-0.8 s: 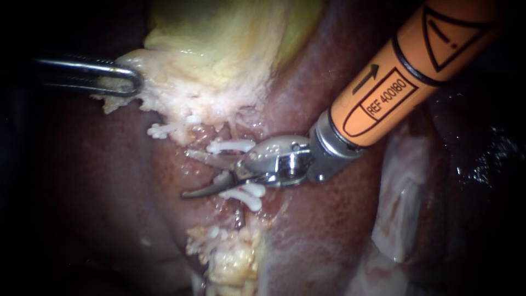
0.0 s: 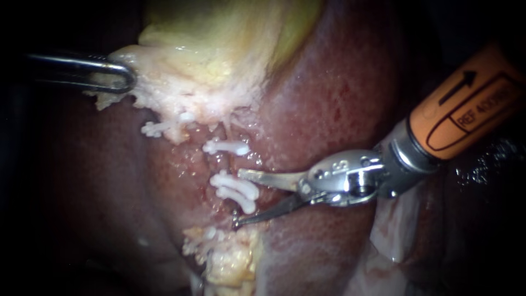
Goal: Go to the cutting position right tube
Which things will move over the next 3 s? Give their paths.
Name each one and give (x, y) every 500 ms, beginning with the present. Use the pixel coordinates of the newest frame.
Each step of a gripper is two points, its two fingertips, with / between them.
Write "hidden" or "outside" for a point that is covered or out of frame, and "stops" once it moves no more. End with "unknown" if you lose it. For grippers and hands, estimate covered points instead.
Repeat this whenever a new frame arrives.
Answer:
thin tube with white clips: (228, 170) (227, 169) (226, 168) (227, 170) (228, 173) (229, 177) (229, 182)
right gripper: (239, 173)/(236, 224) (231, 164)/(230, 211) (223, 156)/(225, 199) (208, 157)/(210, 199) (191, 160)/(193, 201) (177, 164)/(180, 205) (172, 170)/(178, 214)

